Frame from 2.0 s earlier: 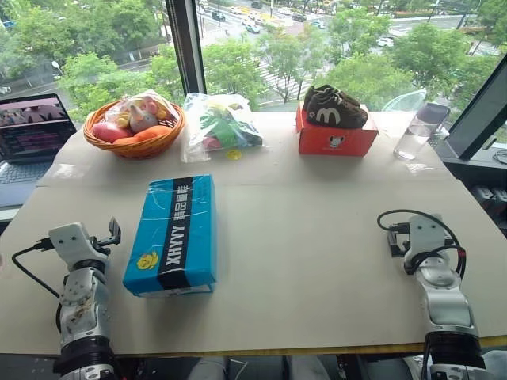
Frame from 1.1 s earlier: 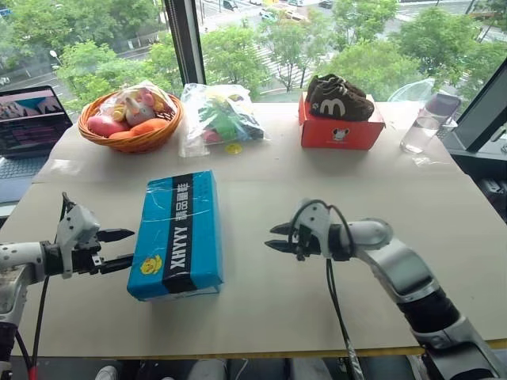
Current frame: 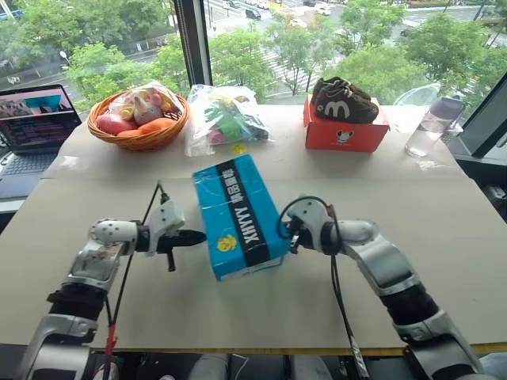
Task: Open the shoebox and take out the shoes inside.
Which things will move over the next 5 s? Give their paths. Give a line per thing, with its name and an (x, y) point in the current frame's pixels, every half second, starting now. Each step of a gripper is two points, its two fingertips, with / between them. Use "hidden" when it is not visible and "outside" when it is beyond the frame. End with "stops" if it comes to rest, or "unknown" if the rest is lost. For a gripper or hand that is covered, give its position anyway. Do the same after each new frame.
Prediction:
blue shoebox: (239, 217) (265, 217) (262, 218) (261, 218) (251, 217) (248, 213) (228, 209) (212, 217) (213, 222) stops
left gripper: (206, 235)/(206, 238) (228, 228)/(228, 231) (186, 237)/(186, 240) (169, 244)/(169, 247) (175, 257)/(175, 260) (180, 259)/(180, 262) (172, 244)/(172, 247) (169, 234)/(169, 238) (166, 224)/(166, 227) (167, 220)/(167, 223) (168, 215)/(168, 218)
right gripper: (282, 232)/(284, 227) (300, 237)/(301, 233) (304, 240)/(304, 237) (297, 233)/(297, 230) (286, 222)/(286, 218) (274, 207)/(274, 203) (191, 183)/(191, 179) (188, 178)/(189, 174) (241, 192)/(244, 187) (260, 208)/(271, 190) (254, 216)/(270, 188)

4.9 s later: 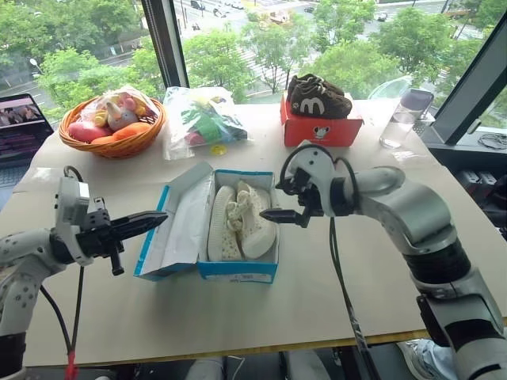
blue shoebox: (214, 225) (214, 225) (214, 225) (214, 225) (213, 225) (210, 227) (208, 225) (209, 224) (223, 223) (231, 222) (231, 222)
cream child's shoe with bow: (256, 221) (256, 221) (256, 221) (256, 221) (255, 222) (253, 221) (249, 207) (249, 198) (244, 179) (293, 161) (353, 189)
cream child's shoe with bow: (225, 226) (225, 226) (225, 226) (225, 226) (224, 227) (221, 227) (220, 223) (222, 221) (243, 222) (257, 222) (257, 222)
left gripper: (168, 215)/(168, 218) (169, 218)/(169, 222) (170, 218)/(170, 222) (171, 218)/(171, 222) (172, 217)/(172, 220) (173, 218)/(173, 221) (173, 218)/(173, 221) (173, 215)/(173, 218) (173, 214)/(173, 217) (174, 214)/(174, 217) (183, 217)/(183, 221)
right gripper: (259, 214)/(275, 186) (223, 228)/(241, 197) (232, 222)/(248, 195) (240, 216)/(248, 201) (241, 214)/(245, 208) (238, 210)/(241, 205) (238, 189)/(240, 186) (241, 177)/(242, 173) (243, 156)/(244, 152) (299, 137)/(300, 133) (357, 171)/(358, 168)

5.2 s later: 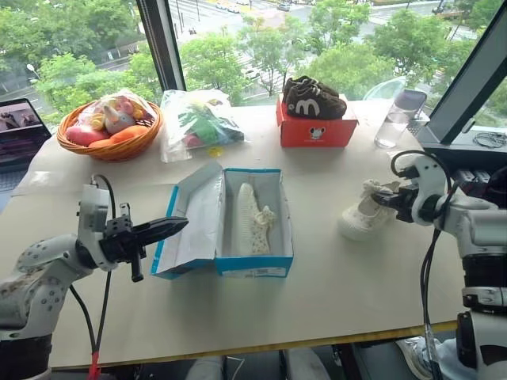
cream child's shoe with bow: (370, 211) (379, 212) stops
cream child's shoe with bow: (257, 222) (257, 222) (257, 222) (257, 222) (255, 222) (252, 220) (251, 219) (248, 217) (272, 194) (302, 158) (331, 122)
right gripper: (371, 197)/(372, 194) (380, 197)/(398, 188) (341, 206)/(359, 185) (269, 226)/(270, 191) (264, 226)/(264, 203) (259, 221)/(260, 212) (254, 213)/(256, 209) (248, 201)/(250, 198) (272, 168)/(274, 164) (313, 125)/(315, 121) (355, 82)/(356, 78)

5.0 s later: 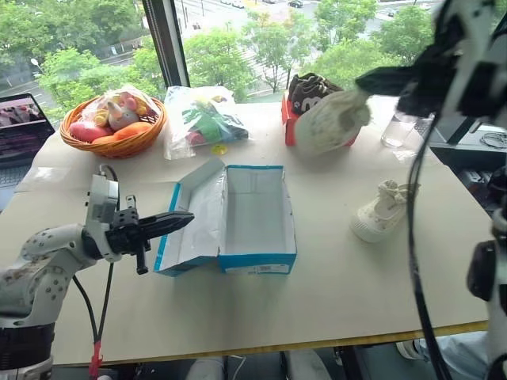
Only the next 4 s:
cream child's shoe with bow: (331, 122) (414, 134) (458, 174) (458, 234) (428, 236) (424, 234) stops
left gripper: (194, 215)/(194, 218) (204, 215)/(204, 218) (211, 216)/(211, 219) (212, 218)/(212, 222) (212, 219)/(212, 222) (211, 220)/(211, 223) (178, 217)/(179, 220) (138, 214)/(141, 216) (106, 211)/(110, 212)
right gripper: (355, 82)/(356, 78) (441, 98)/(443, 94) (482, 144)/(485, 140) (471, 210)/(474, 207) (417, 215)/(429, 200) (401, 159)/(421, 138) (362, 184)/(379, 171) (354, 203)/(368, 197) (347, 219)/(359, 218)

